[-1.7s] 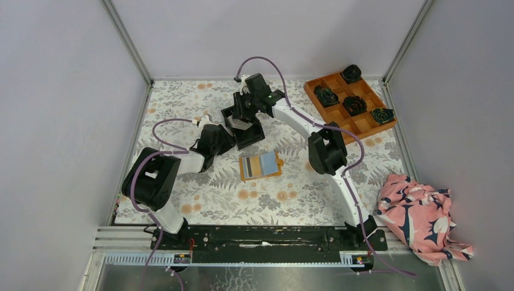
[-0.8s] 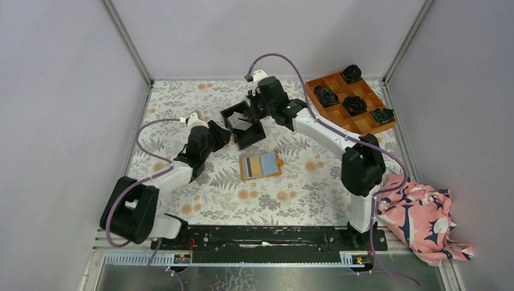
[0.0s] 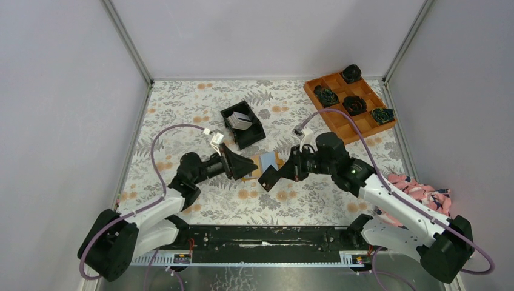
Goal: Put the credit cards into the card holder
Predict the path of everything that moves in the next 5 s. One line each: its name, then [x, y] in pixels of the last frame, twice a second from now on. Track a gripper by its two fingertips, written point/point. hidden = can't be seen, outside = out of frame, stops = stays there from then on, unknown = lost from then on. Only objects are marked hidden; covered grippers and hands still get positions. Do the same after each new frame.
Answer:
black credit card: [269, 178] [267, 186] [264, 192] [260, 182] [258, 167] [257, 161] [256, 163] [255, 164] stops
robot's left gripper: [255, 162]/[258, 166] [263, 183]/[265, 188] [266, 190]/[266, 190] [263, 182]/[263, 182] [258, 161]/[258, 161] [255, 158]/[255, 158] [254, 159]/[254, 159] [253, 161]/[253, 161] [255, 162]/[255, 162] stops
robot's right gripper: [277, 173]/[277, 173] [275, 181]/[275, 181] [272, 185]/[272, 185] [271, 179]/[275, 178] [276, 160]/[278, 160] [271, 155]/[272, 155] [270, 159]/[271, 159] stops

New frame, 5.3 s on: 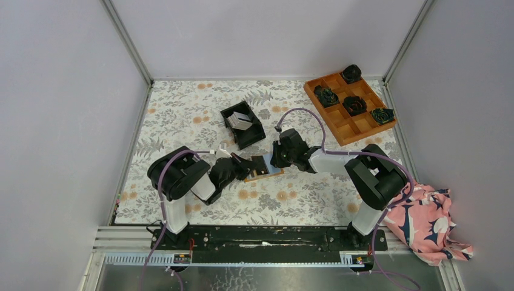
robot's right gripper: [272, 162]/[273, 162] [272, 162]/[272, 162] [271, 162]/[272, 161] [271, 161]/[272, 161] [270, 161]/[273, 160] [272, 161]/[277, 160] [263, 168]/[265, 167] [262, 174]/[262, 174] [260, 173]/[260, 173] [260, 172]/[260, 172] [263, 168]/[263, 168]

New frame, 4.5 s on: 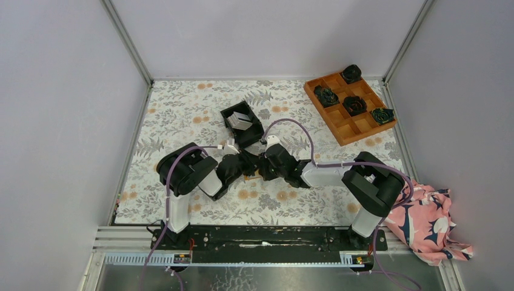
robot's left gripper: [265, 160]/[266, 158] [264, 161]/[265, 159] [262, 163]/[263, 161] [257, 164]/[259, 162] [252, 164]/[253, 163] [253, 163]/[254, 162] [255, 162]/[256, 161] [256, 161]/[256, 161] [256, 161]/[257, 161] [252, 160]/[255, 158] [235, 148]/[241, 145]
robot's right gripper: [260, 171]/[260, 171] [263, 168]/[263, 168] [264, 168]/[264, 168] [264, 166]/[264, 166] [260, 161]/[260, 161] [258, 162]/[258, 162] [258, 160]/[258, 160] [261, 158]/[261, 158] [262, 157]/[262, 157] [263, 154]/[266, 153] [248, 134]/[257, 129]

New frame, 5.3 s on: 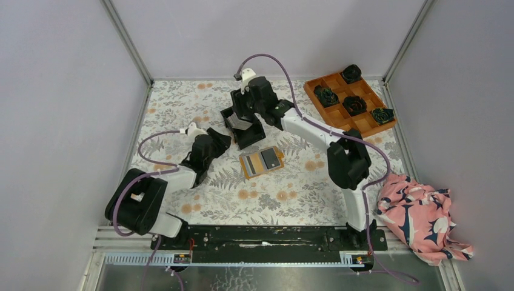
silver-white credit card: [239, 122] [239, 122] [239, 122] [238, 120] [238, 119] [242, 117] [253, 134] [257, 157] [256, 169] [253, 167] [245, 160]
robot's left gripper: [224, 142]/[230, 137] [228, 141]/[234, 136] [227, 140]/[233, 135] [228, 138]/[234, 133] [228, 137]/[234, 132] [226, 133]/[231, 128] [229, 134]/[235, 130] [245, 149]/[249, 148] [250, 165]/[252, 166] [254, 169]/[254, 169] [249, 162]/[249, 162]
robot's right gripper: [233, 109]/[244, 103] [234, 117]/[244, 112] [234, 118]/[240, 116] [234, 117]/[237, 115] [235, 115]/[237, 114] [244, 111]/[244, 111] [257, 120]/[257, 120] [263, 157]/[263, 157] [261, 161]/[261, 161] [260, 160]/[260, 160] [263, 152]/[267, 151]

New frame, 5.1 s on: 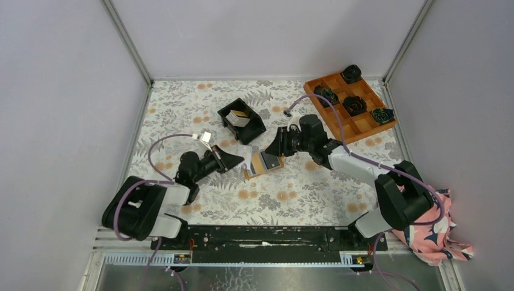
silver-white credit card: [243, 158] [239, 166] [243, 167] [243, 167] [244, 167] [245, 167] [246, 167] [250, 165] [254, 162] [267, 152] [265, 156]
robot's left gripper: [244, 157]/[244, 157] [240, 163]/[240, 163] [242, 166]/[242, 166] [243, 167]/[243, 167] [245, 167]/[245, 167] [245, 168]/[245, 168] [246, 168]/[246, 168] [250, 166]/[250, 166] [254, 165]/[254, 165] [267, 151]/[267, 151] [266, 154]/[266, 154]
robot's right gripper: [266, 150]/[270, 149] [272, 153]/[274, 153] [273, 155]/[275, 155] [273, 156]/[274, 156] [273, 157]/[274, 157] [274, 157]/[275, 157] [277, 156]/[279, 156] [278, 156]/[279, 155] [277, 155]/[277, 154] [276, 154]/[277, 154] [286, 150]/[287, 150]

